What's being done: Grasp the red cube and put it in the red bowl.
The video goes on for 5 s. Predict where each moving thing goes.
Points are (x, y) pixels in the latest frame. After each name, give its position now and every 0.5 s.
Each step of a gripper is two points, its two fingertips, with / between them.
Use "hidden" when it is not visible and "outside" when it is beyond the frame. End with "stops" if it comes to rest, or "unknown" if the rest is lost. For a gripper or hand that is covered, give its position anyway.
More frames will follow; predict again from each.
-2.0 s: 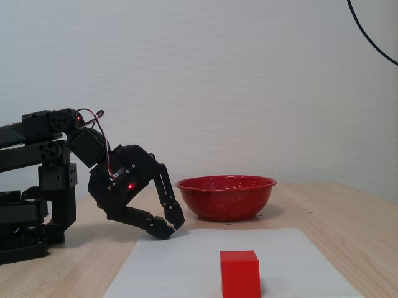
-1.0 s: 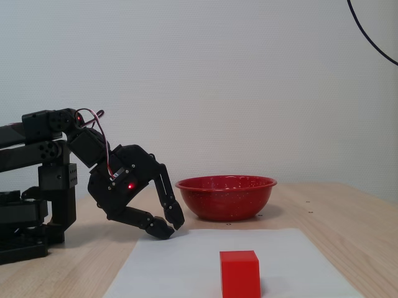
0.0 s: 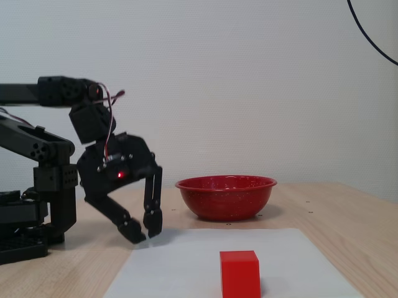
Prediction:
black robot gripper: (141, 241)/(153, 235) (155, 203)/(169, 198) (169, 188)/(186, 185) (189, 192)/(208, 189) (214, 196)/(231, 194) (212, 222)/(264, 214) (195, 246)/(284, 232) (193, 263)/(287, 250) (201, 276)/(293, 263) (206, 283)/(295, 269) (212, 291)/(297, 276)

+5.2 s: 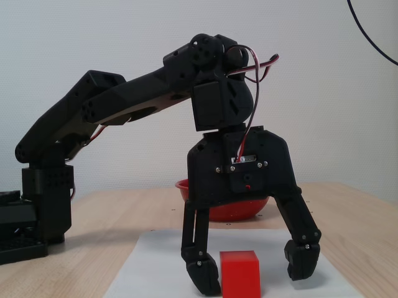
red cube: (240, 276) (254, 273) (257, 264) (222, 232) (209, 184) (215, 159) (222, 148) hidden hidden hidden hidden
black robot gripper: (214, 294)/(297, 278) (232, 292)/(279, 283) (234, 282)/(283, 274) (200, 246)/(247, 243) (190, 196)/(231, 191) (200, 172)/(233, 163) (210, 160)/(235, 148) (212, 160)/(231, 149) (211, 166)/(224, 157) (210, 160)/(220, 153) (206, 142)/(215, 135)

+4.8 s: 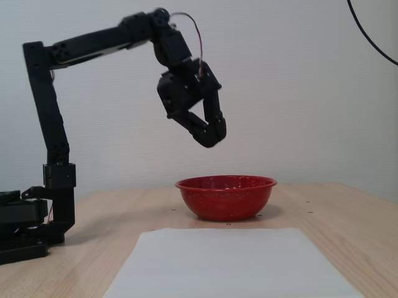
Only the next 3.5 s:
black robot gripper: (211, 145)/(220, 138) (198, 138)/(208, 131) (184, 163)/(192, 156) (186, 190)/(193, 182) (198, 207)/(204, 196) (177, 231)/(185, 222) (170, 236)/(179, 228) (170, 236)/(179, 228)

